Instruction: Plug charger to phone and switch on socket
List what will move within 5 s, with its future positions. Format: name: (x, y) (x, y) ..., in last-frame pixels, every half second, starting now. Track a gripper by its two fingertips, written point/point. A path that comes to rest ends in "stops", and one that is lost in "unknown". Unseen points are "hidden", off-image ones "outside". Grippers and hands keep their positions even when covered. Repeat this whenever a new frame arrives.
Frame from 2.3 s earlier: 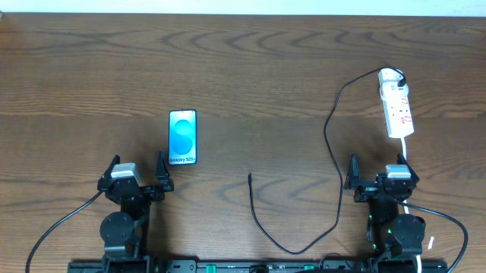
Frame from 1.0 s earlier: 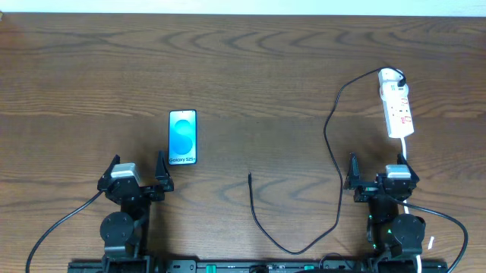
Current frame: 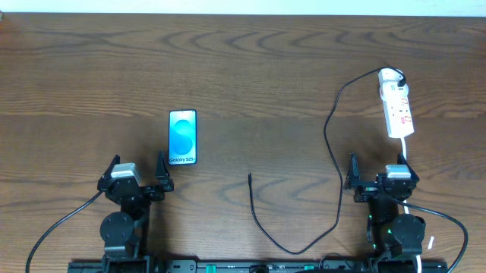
robot's left gripper: (120, 156)/(160, 153) (120, 156)/(160, 153) (120, 156)/(160, 153) (120, 157)/(160, 153) (116, 148)/(157, 144) (109, 121)/(153, 117) (106, 105)/(150, 100) (109, 100)/(153, 95) (127, 97)/(169, 96) (150, 102)/(190, 105) (163, 112)/(200, 113)

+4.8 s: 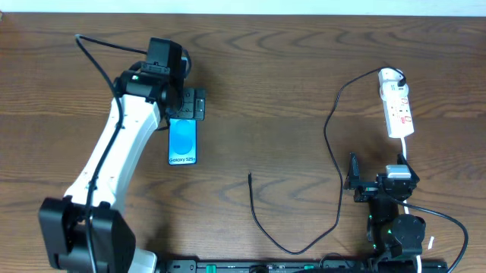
robot's left gripper: (161, 104)/(199, 107) (163, 112)/(200, 113) (164, 113)/(199, 114) (162, 119)/(198, 120) (163, 123)/(199, 124) (165, 129)/(200, 130) (166, 129)/(200, 130) (165, 132)/(200, 132) (166, 129)/(200, 128) (167, 134)/(200, 133) (167, 133)/(200, 133)

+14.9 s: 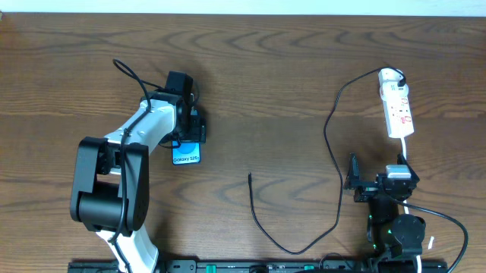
smartphone with blue screen: (185, 137) (185, 137) (185, 137) (185, 137) (184, 136) (189, 129) (218, 128) (239, 129) (246, 130) stops
robot's left gripper: (173, 137)/(200, 138) (174, 137)/(199, 137) (174, 137)/(199, 137) (174, 137)/(199, 137) (173, 137)/(198, 137) (176, 129)/(201, 129) (211, 130)/(232, 122) (236, 137)/(248, 118) (242, 140)/(251, 114) stops

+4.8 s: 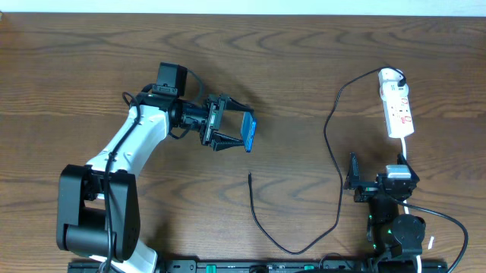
smartphone with blue screen: (248, 129) (248, 129) (249, 128) (250, 127) (250, 127) (250, 127) (250, 123) (248, 114) (241, 100) (234, 86) (231, 80)
robot's left gripper: (245, 140)/(252, 112) (245, 140)/(252, 112) (246, 140)/(253, 112) (247, 139)/(253, 111) (247, 139)/(253, 111) (247, 139)/(253, 111) (247, 137)/(253, 109) (246, 124)/(253, 98) (236, 110)/(245, 87) (227, 91)/(237, 70) (224, 89)/(234, 69)

